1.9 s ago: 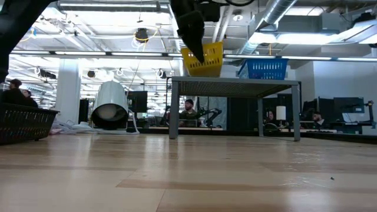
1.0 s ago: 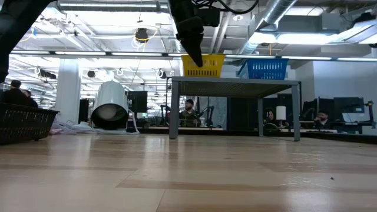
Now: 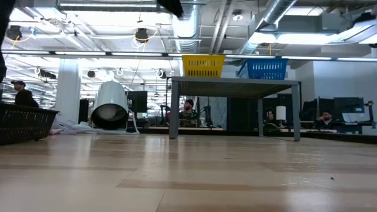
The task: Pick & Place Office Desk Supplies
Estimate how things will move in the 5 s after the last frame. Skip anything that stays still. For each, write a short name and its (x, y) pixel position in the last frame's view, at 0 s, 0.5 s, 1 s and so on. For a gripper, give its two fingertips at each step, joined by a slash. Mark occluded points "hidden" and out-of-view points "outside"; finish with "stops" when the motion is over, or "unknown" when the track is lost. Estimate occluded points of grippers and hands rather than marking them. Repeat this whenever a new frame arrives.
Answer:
yellow plastic basket: (203, 66) (203, 66) (203, 66) (203, 66) (203, 66) (205, 66) (208, 67) (212, 67) (217, 67) (222, 68) (224, 68)
robot's left gripper: (181, 20)/(182, 17) outside outside outside outside outside outside outside outside stops
robot's right gripper: outside outside outside (162, 34)/(162, 34) (169, 54)/(169, 54) (177, 68)/(177, 68) (180, 69)/(180, 69) (184, 71)/(184, 71) (189, 73)/(189, 73) (195, 75)/(195, 75) (190, 66)/(190, 66)

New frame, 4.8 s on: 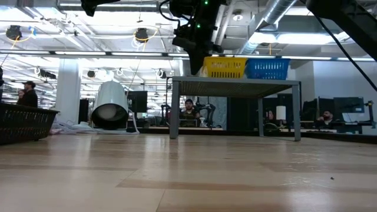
black plastic basket: (25, 124) (25, 124) (25, 124) (25, 124) (25, 124) (25, 124) (24, 124) (26, 120) (28, 116) (46, 72) (107, 49)
robot's left gripper: outside outside (67, 21)/(53, 10) outside outside outside outside outside outside (31, 85)/(30, 85) (106, 53)/(106, 53)
robot's right gripper: (195, 75)/(195, 75) (191, 43)/(192, 43) outside outside outside outside stops

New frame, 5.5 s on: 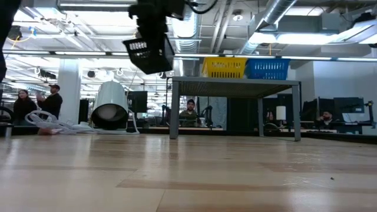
black plastic basket: (150, 55) (169, 59) (176, 61) (179, 62) (182, 63) (184, 63) (185, 64) stops
robot's left gripper: (155, 59)/(155, 59) (177, 62)/(177, 62) (187, 64)/(187, 63) (190, 65)/(190, 65) (194, 71)/(194, 71) (196, 70)/(196, 70) (197, 70)/(197, 70) (201, 69)/(201, 69) stops

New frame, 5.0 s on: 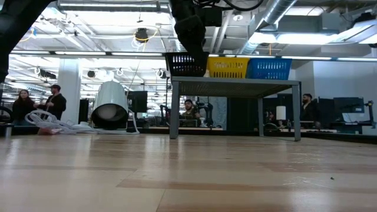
yellow plastic basket: (227, 68) (227, 68) (227, 68) (227, 68) (230, 68) (233, 69) stops
blue plastic basket: (268, 69) (269, 69) (269, 69) (269, 69) (271, 69) (276, 69) stops
robot's left gripper: (203, 68)/(202, 67) (203, 68)/(202, 67) (203, 68)/(201, 67) (195, 74)/(191, 73) (194, 75)/(190, 76) (192, 76)/(191, 76) (190, 76)/(188, 77) (188, 67)/(185, 68) (188, 64)/(183, 65) (185, 50)/(181, 51) (172, 21)/(171, 20)

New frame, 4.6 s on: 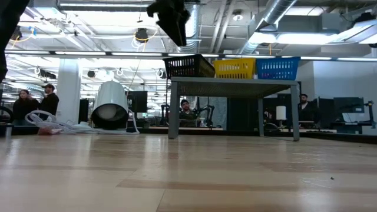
robot's left gripper: (184, 47)/(180, 47) (168, 19)/(168, 17) (159, 29)/(162, 25) (148, 28)/(151, 24) (153, 46)/(156, 42) (154, 46)/(157, 43) (155, 44)/(157, 40) (155, 44)/(157, 40) (154, 46)/(156, 42) (154, 46)/(156, 42) (148, 55)/(150, 51)
robot's right gripper: outside outside outside outside (286, 38)/(286, 38) (298, 60)/(298, 60) (300, 71)/(300, 71) (295, 77)/(295, 77) (290, 78)/(290, 78) (284, 77)/(284, 77) (280, 76)/(280, 76)

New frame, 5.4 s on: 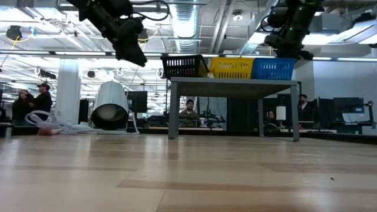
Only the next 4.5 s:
robot's left gripper: (145, 66)/(146, 62) (154, 76)/(155, 73) (162, 71)/(163, 67) (166, 67)/(166, 62) (167, 66)/(167, 61) (148, 42)/(148, 36) outside (108, 21)/(104, 8) (111, 36)/(111, 29) (111, 35)/(112, 28)
robot's right gripper: (278, 75)/(278, 75) (278, 75)/(278, 75) (280, 75)/(280, 75) (280, 75)/(280, 75) (280, 75)/(280, 75) (291, 52)/(291, 52) (343, 4)/(343, 4) (342, 18)/(342, 18) (333, 38)/(333, 38) (319, 49)/(319, 49)

